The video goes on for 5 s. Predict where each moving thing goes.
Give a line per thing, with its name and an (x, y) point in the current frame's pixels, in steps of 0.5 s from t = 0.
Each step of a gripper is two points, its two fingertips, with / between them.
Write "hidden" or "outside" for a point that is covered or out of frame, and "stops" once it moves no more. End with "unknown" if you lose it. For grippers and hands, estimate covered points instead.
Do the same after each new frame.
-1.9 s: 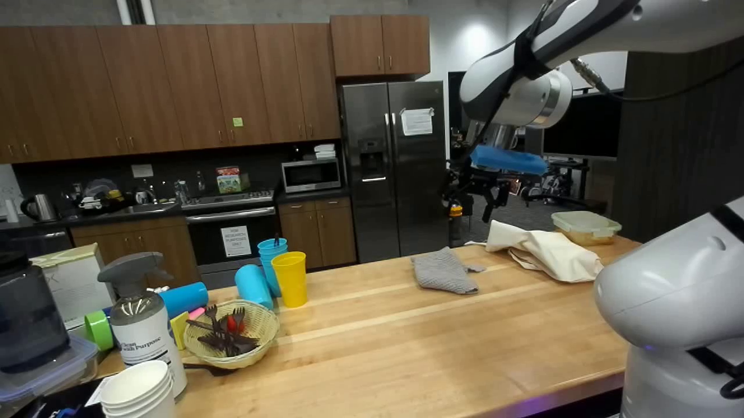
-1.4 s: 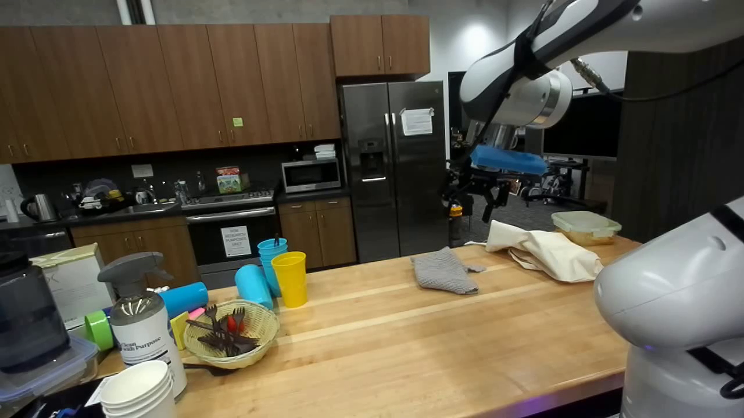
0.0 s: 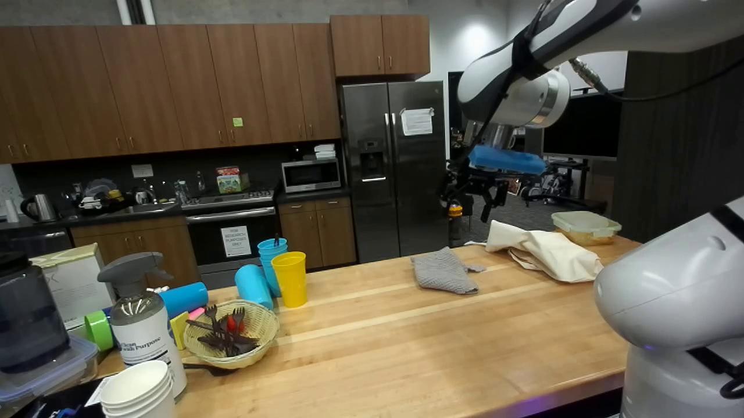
gripper: (481, 223)/(445, 219) (466, 219)/(430, 219) (444, 227)/(411, 232) (437, 250)/(406, 258) (448, 254)/(417, 266) (450, 251)/(419, 264) (448, 254)/(417, 265) (443, 260)/(412, 269) (440, 261)/(411, 270) (438, 261)/(411, 270) (442, 265)/(418, 276)

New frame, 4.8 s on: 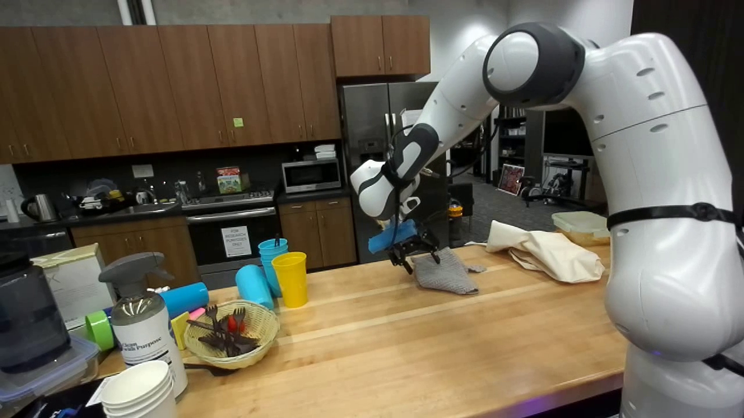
gray knitted towel: (445, 272) (445, 272) (448, 272) (453, 271) (455, 269) (432, 259) (404, 234) (391, 224) (396, 235) (412, 256) (429, 278)
gripper: (439, 263)/(413, 273) (445, 266)/(421, 276) (439, 273)/(427, 278) (443, 275)/(442, 275) (448, 271)/(446, 271) (438, 249)/(436, 250) (415, 212)/(413, 212) (396, 187)/(394, 188) (405, 209)/(404, 209) (426, 238)/(424, 238) (442, 256)/(441, 257)

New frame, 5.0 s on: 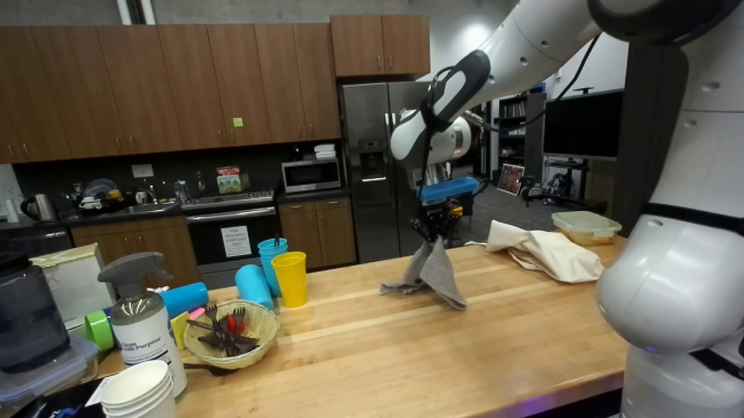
gray knitted towel: (429, 278) (441, 290) (447, 295) (446, 293) (444, 288) (448, 281) (465, 278) (474, 274) (471, 269) (468, 265) (466, 265)
gripper: (442, 256)/(441, 257) (453, 276)/(451, 276) (460, 284)/(458, 284) (457, 279)/(455, 279) (455, 272)/(453, 272) (460, 265)/(458, 265) (473, 271)/(471, 271) (482, 267)/(481, 268) (480, 257)/(478, 258) (476, 251)/(475, 252) (474, 249)/(472, 249)

